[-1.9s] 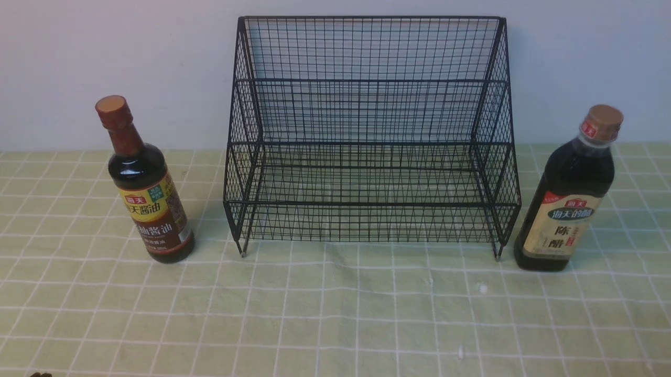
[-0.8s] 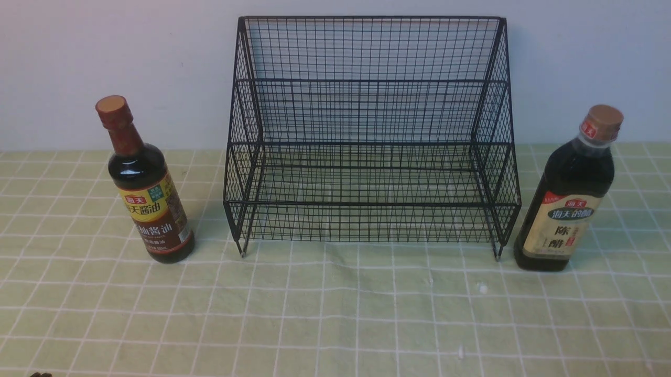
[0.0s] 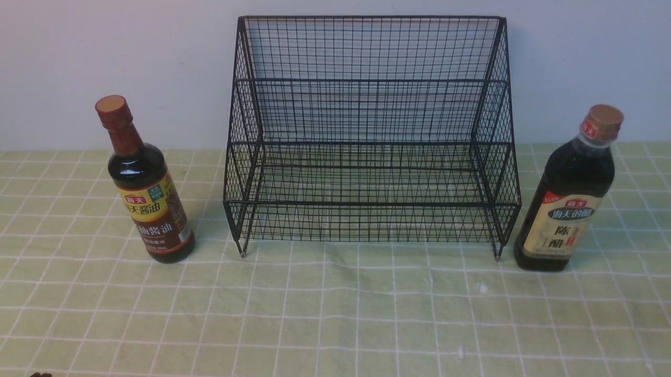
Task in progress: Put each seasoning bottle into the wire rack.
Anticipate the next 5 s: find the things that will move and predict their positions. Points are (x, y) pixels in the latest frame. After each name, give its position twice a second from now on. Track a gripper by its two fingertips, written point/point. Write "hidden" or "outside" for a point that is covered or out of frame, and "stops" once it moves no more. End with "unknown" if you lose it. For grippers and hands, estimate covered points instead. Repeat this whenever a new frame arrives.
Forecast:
dark vinegar bottle with cream label: (567, 193) (567, 193) (567, 193) (567, 193) (567, 192) (563, 183) (539, 146) (515, 109) (496, 69) (498, 19) (484, 57)
robot's right gripper: outside outside outside (587, 115)/(639, 115) (573, 133)/(621, 132) (577, 139)/(604, 138) (641, 28)/outside outside outside outside (477, 29)/(501, 29)

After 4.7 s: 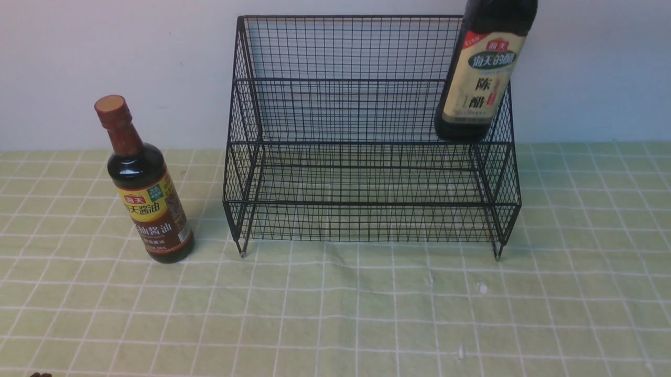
dark vinegar bottle with cream label: (489, 42) (480, 68) (472, 94) (463, 119) stops
robot's left gripper: outside outside outside outside outside outside outside outside outside outside (16, 325)/(16, 325)
robot's right gripper: outside (470, 54)/(494, 54) (467, 44)/(500, 45) outside outside outside outside outside stops

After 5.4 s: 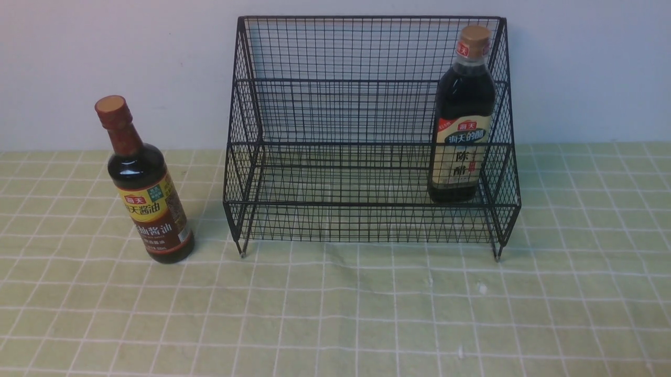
soy sauce bottle with yellow and brown label: (147, 186) (147, 186) (146, 185) (144, 185) (146, 189) (134, 135) (154, 47) (269, 35) (276, 45) (288, 49) (290, 61)
robot's left gripper: outside outside/(21, 76) (85, 74)/(136, 70) (112, 101)/(158, 96) (127, 112)/(151, 109) (117, 75)/(143, 76) outside outside outside outside outside

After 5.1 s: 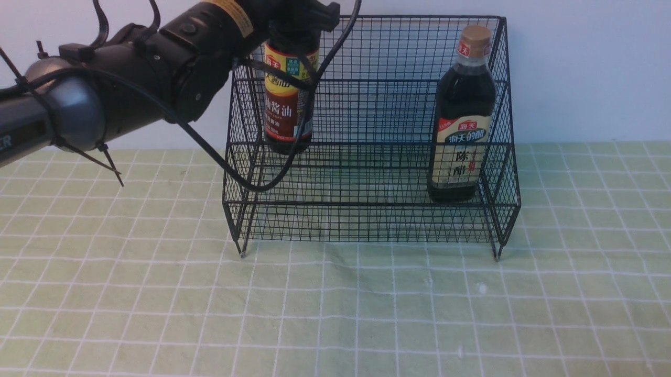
soy sauce bottle with yellow and brown label: (290, 63) (295, 110) (297, 116) (309, 118) stops
robot's left gripper: outside (298, 32)/(318, 33) (294, 35)/(317, 36) outside (127, 27)/(132, 27) (30, 146)/(30, 146) outside outside outside outside outside

